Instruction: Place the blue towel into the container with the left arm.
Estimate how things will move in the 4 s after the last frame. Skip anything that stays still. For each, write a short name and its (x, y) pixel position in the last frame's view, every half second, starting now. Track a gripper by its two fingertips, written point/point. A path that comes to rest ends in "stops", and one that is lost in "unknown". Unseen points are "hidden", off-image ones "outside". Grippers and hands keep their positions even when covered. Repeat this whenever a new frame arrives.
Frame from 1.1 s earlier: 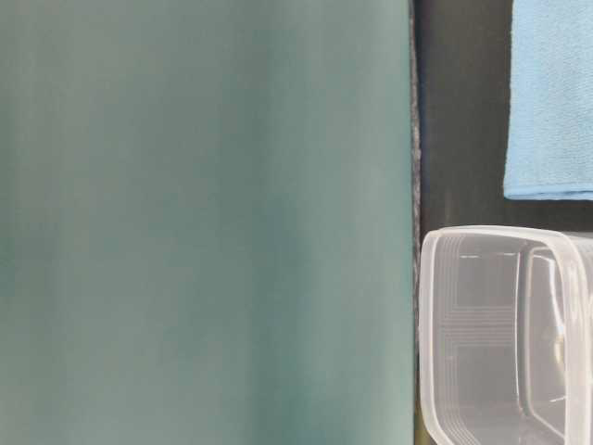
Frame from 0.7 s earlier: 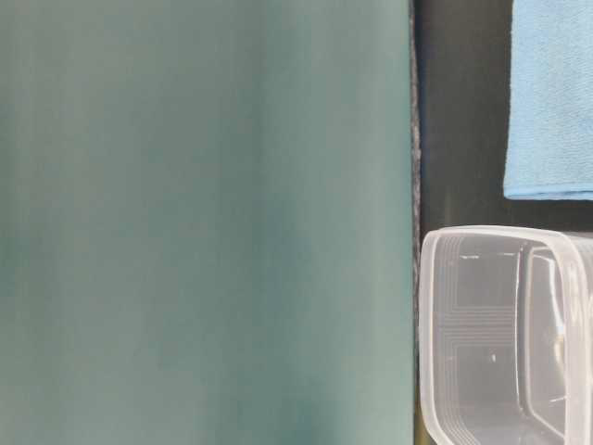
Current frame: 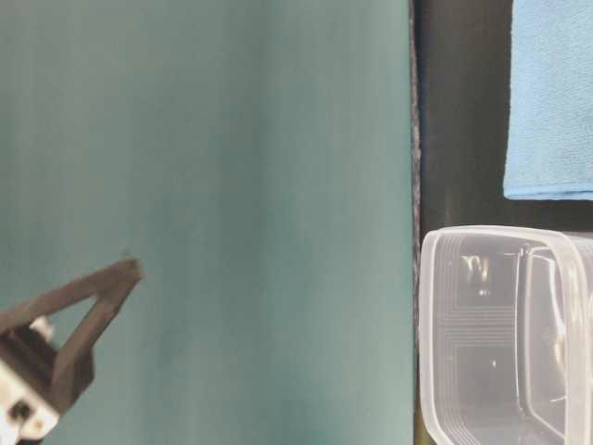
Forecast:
blue towel: (552, 99) (552, 99) (552, 99) (548, 97) (443, 96) (303, 187) (361, 311) (475, 351) (526, 359)
black robot gripper: (140, 270)/(134, 262) (346, 125)/(339, 119) (550, 74)/(545, 62) (575, 76)/(574, 54) (414, 73)/(409, 67) (260, 186)/(254, 179) (322, 321)/(314, 312) (371, 355)/(346, 337) (169, 390)/(158, 382)

